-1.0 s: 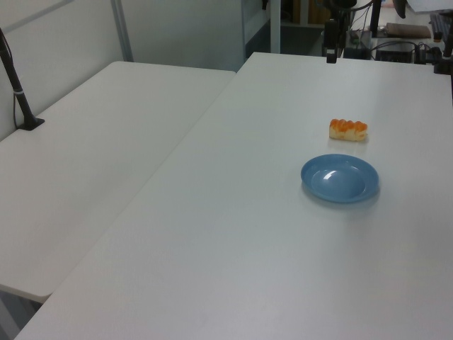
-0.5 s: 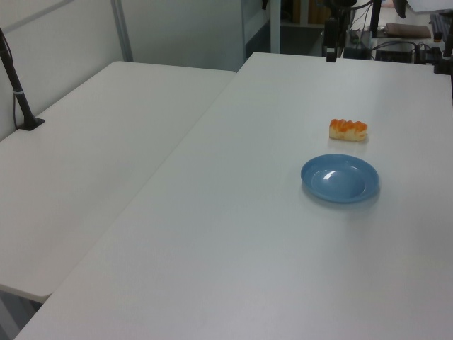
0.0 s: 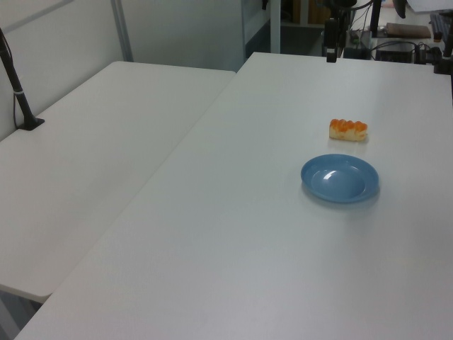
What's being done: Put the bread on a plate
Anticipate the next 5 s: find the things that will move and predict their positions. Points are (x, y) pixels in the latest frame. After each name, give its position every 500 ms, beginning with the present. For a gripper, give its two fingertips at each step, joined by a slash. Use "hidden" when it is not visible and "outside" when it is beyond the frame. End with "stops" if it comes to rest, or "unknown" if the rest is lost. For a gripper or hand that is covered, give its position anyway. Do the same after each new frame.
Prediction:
golden bread roll: (348, 130) (348, 130) (348, 130) (348, 130) (348, 130) (343, 131) (340, 149) (336, 166) (333, 172) stops
gripper: (340, 47)/(331, 62) (346, 51)/(337, 65) (348, 92)/(338, 106) (354, 114)/(345, 127) (352, 124)/(345, 136) (344, 127)/(341, 135) (338, 138)/(336, 147) (335, 167)/(333, 177) (335, 168)/(330, 180) (334, 142)/(325, 160) (331, 84)/(319, 100)

